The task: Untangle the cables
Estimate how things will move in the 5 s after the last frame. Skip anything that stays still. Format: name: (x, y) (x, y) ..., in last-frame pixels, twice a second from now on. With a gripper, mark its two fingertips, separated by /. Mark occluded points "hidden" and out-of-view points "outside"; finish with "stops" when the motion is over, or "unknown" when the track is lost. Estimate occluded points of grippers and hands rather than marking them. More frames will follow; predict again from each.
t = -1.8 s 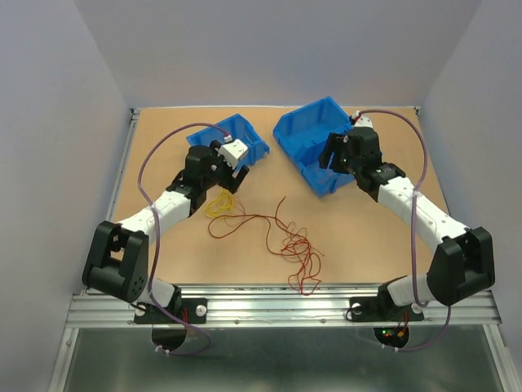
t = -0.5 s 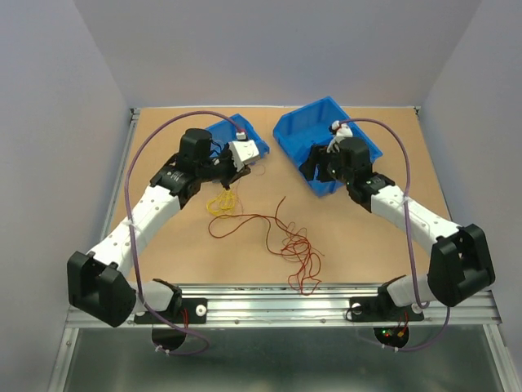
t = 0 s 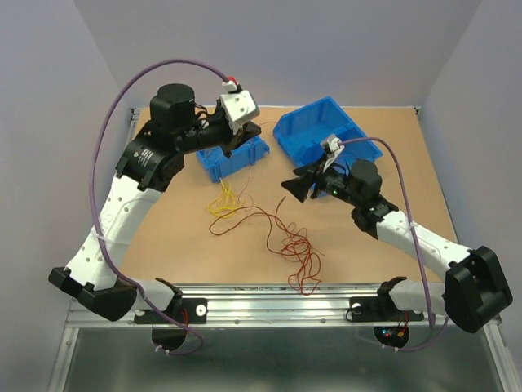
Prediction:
thin red cable: (249, 173) (263, 143) (261, 137) (261, 133) (255, 122) (252, 122) (280, 150) (293, 186) (294, 208) (295, 214) (296, 219)
robot's left gripper: (261, 131)/(261, 131) (265, 100)/(265, 100) (268, 100)/(268, 100) (269, 99)/(269, 99) (252, 90)/(252, 90) (239, 77)/(239, 77) (261, 132)/(261, 132) (277, 194)/(277, 194) (275, 203)/(275, 203) (270, 202)/(270, 202) (267, 207)/(267, 207)
robot's right gripper: (280, 184)/(291, 172) (262, 205)/(270, 188) (253, 213)/(261, 197) (228, 200)/(240, 182) (224, 180)/(226, 176) (234, 174)/(234, 174) (279, 160)/(279, 160) (282, 170)/(282, 170) (277, 176)/(277, 176) (274, 193)/(274, 193) (269, 202)/(270, 200)

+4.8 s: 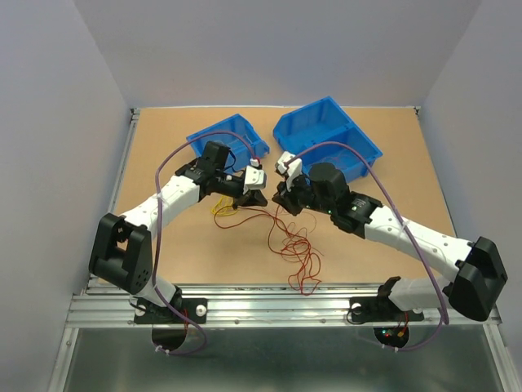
thin red cable: (297, 219) (294, 219) (286, 214) (283, 187) (310, 151) (326, 162) (328, 167) stops
robot's left gripper: (268, 204)/(268, 204) (268, 207)/(268, 207) (265, 196)/(264, 202) (244, 166)/(250, 183) (235, 154)/(245, 169) (234, 153)/(245, 168) (232, 152)/(243, 167) (222, 145)/(241, 164) (200, 156)/(226, 173) (212, 156)/(234, 174) (230, 170)/(251, 186)
robot's right gripper: (270, 199)/(271, 198) (266, 205)/(269, 200) (267, 205)/(267, 205) (284, 169)/(284, 169) (294, 128)/(294, 128) (326, 137)/(326, 137) (337, 152)/(337, 152) (339, 136)/(356, 142) (341, 152)/(362, 164) (333, 156)/(354, 165) (334, 154)/(355, 163)

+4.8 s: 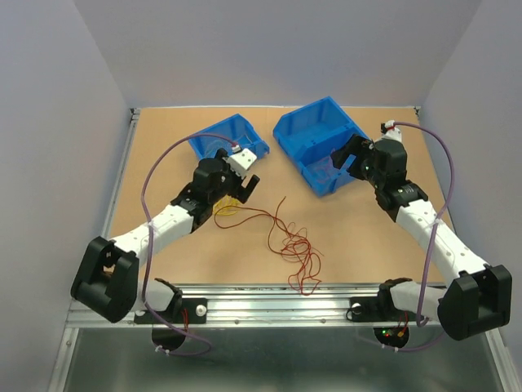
yellow cable: (225, 202) (226, 202) (227, 202) (230, 197) (242, 173) (279, 139) (295, 138) (303, 139) stops
robot's left gripper: (231, 165)/(252, 183) (225, 181)/(245, 197) (225, 192)/(234, 199) (238, 186)/(238, 186) (243, 164)/(243, 164) (282, 127)/(282, 127) (290, 111)/(303, 127) (260, 136)/(273, 161) (264, 210)/(265, 239) (272, 216)/(273, 242) (274, 216)/(277, 237)
robot's right gripper: (333, 153)/(354, 162) (334, 154)/(355, 162) (334, 154)/(355, 162) (333, 154)/(354, 162) (332, 155)/(353, 162) (332, 155)/(353, 163) (332, 155)/(353, 162) (331, 156)/(352, 162) (330, 157)/(351, 163) (324, 161)/(344, 166) (323, 162)/(343, 166)

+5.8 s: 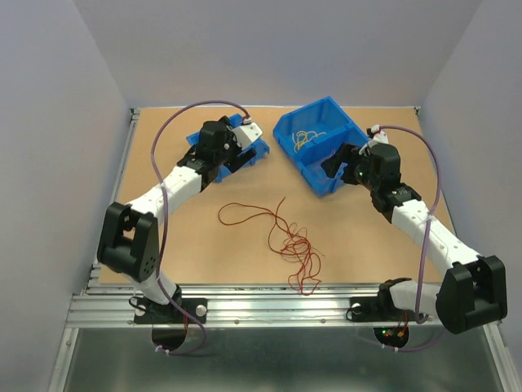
small blue bin: (228, 147) (226, 147) (201, 156) (198, 154) (203, 157) (216, 155) (219, 159) (222, 162) stops
yellow cable: (306, 140) (306, 140) (306, 140) (306, 140) (306, 140) hidden hidden (294, 144) (272, 112) (237, 137) (223, 164)
robot's left gripper: (223, 134)/(240, 156) (231, 155)/(233, 158) (211, 175)/(212, 178) (205, 174)/(206, 176) (211, 168)/(212, 171) (222, 174)/(223, 177) (224, 173)/(226, 176) (221, 150)/(231, 168) (223, 130)/(240, 152) (173, 134)/(198, 150) (176, 149)/(199, 165)
robot's right gripper: (321, 164)/(341, 168) (321, 164)/(341, 168) (321, 164)/(340, 168) (320, 164)/(340, 168) (313, 163)/(332, 166) (280, 142)/(302, 139) (290, 140)/(301, 137) (288, 139)/(288, 139) (270, 84)/(270, 84) (230, 110)/(230, 110) (211, 149)/(228, 142)

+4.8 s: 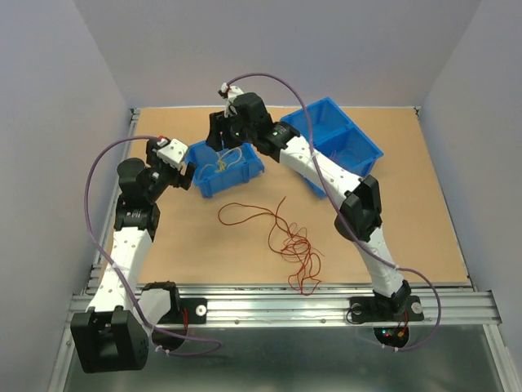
thin red cable: (297, 243) (297, 243) (297, 243) (295, 247) (294, 251) (294, 252) (294, 249) (286, 233) (274, 214) stops
long thick red cable: (280, 240) (280, 240) (280, 240) (281, 243) (282, 246) (283, 247) (283, 245) (278, 232) (271, 217) (266, 214) (266, 213)
robot's left gripper: (172, 148)/(196, 163) (227, 164)/(242, 186) (295, 207)/(297, 231) (301, 228)/(301, 243) (297, 243)/(296, 250) (298, 230)/(296, 248) (293, 250)/(292, 255) (280, 208)/(280, 208) (275, 197)/(275, 197) (277, 205)/(277, 205) (276, 200)/(276, 200)
robot's right gripper: (207, 142)/(221, 137) (263, 157)/(285, 151) (322, 170)/(347, 174) (327, 164)/(352, 171) (327, 164)/(351, 170) (326, 164)/(350, 170) (326, 164)/(350, 170) (315, 170)/(338, 173) (288, 189)/(308, 185) (277, 190)/(293, 182) (276, 197)/(282, 194)

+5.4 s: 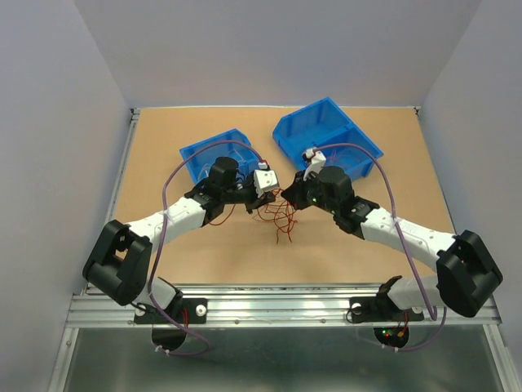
thin red cable: (272, 210) (270, 212) (270, 214) (269, 217) (271, 212) (276, 201) (284, 180) (266, 98) (293, 111) (313, 120) (314, 134)
robot's left gripper: (275, 198)/(276, 200) (276, 199)/(276, 199) (277, 201)/(277, 202) (277, 205)/(277, 205) (275, 192)/(279, 208) (271, 184)/(278, 206) (244, 163)/(259, 190) (230, 156)/(250, 176) (229, 158)/(250, 176) (230, 159)/(250, 177) (237, 161)/(255, 179)
robot's right gripper: (280, 194)/(280, 194) (275, 194)/(285, 189) (274, 197)/(283, 193) (278, 196)/(278, 196) (285, 182)/(285, 182) (294, 177)/(294, 177) (302, 165)/(302, 165) (298, 80)/(298, 80) (306, 94)/(306, 94) (326, 95)/(338, 98) (316, 108)/(340, 113)

